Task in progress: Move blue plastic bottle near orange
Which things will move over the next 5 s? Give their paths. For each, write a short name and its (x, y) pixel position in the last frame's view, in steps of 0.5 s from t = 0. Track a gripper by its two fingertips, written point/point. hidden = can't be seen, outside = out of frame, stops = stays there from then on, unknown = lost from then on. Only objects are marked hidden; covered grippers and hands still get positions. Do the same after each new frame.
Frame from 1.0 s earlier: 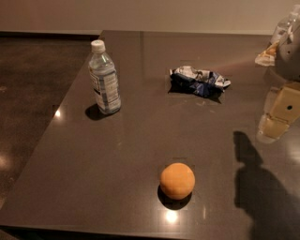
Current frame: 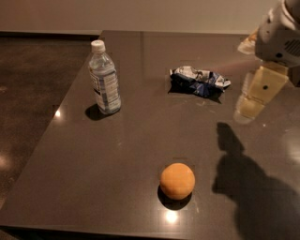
robot gripper: (241, 120)/(240, 49) (204, 102)/(212, 38) (167, 87)/(184, 31) (145, 82)/(164, 30) (125, 82)/(144, 31) (105, 85)/(126, 34) (92, 86)/(111, 36) (86, 87)/(103, 38) (90, 90)/(106, 43) (94, 85)/(107, 51) (96, 75)/(105, 57)

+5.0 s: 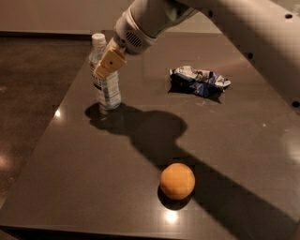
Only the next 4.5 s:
clear plastic bottle with blue-white label: (105, 74) (119, 70) (135, 75) (149, 83) (158, 90) (162, 97) (165, 105) (167, 113) (167, 120) (166, 123)
robot gripper: (96, 75)/(105, 57) (112, 72)/(120, 53) (130, 78)/(138, 58) (146, 87)/(153, 65) (157, 97)/(162, 73) (162, 105)/(166, 79) (165, 114)/(169, 87) (167, 122)/(172, 95) (168, 129)/(172, 101) (166, 130)/(170, 103)

